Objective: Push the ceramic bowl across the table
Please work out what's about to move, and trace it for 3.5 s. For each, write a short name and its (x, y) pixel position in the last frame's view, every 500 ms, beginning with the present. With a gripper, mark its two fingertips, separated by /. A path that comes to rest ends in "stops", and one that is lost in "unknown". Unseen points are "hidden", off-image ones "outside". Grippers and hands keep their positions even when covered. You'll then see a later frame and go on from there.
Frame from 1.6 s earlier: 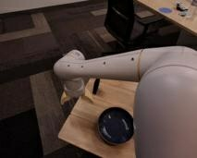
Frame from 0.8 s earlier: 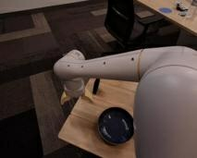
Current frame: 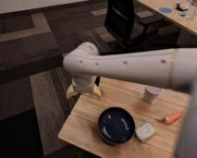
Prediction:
dark blue ceramic bowl: (116, 126) (116, 126) (116, 126) (116, 126) (116, 126) (116, 126) (116, 126) (92, 132)
robot's right gripper: (78, 96)/(103, 96) (83, 95)/(108, 97) (100, 103)/(124, 107) (120, 107)/(145, 108) (129, 108)/(154, 109) (141, 113)/(166, 114) (140, 121)/(165, 121) (108, 125)/(127, 114)

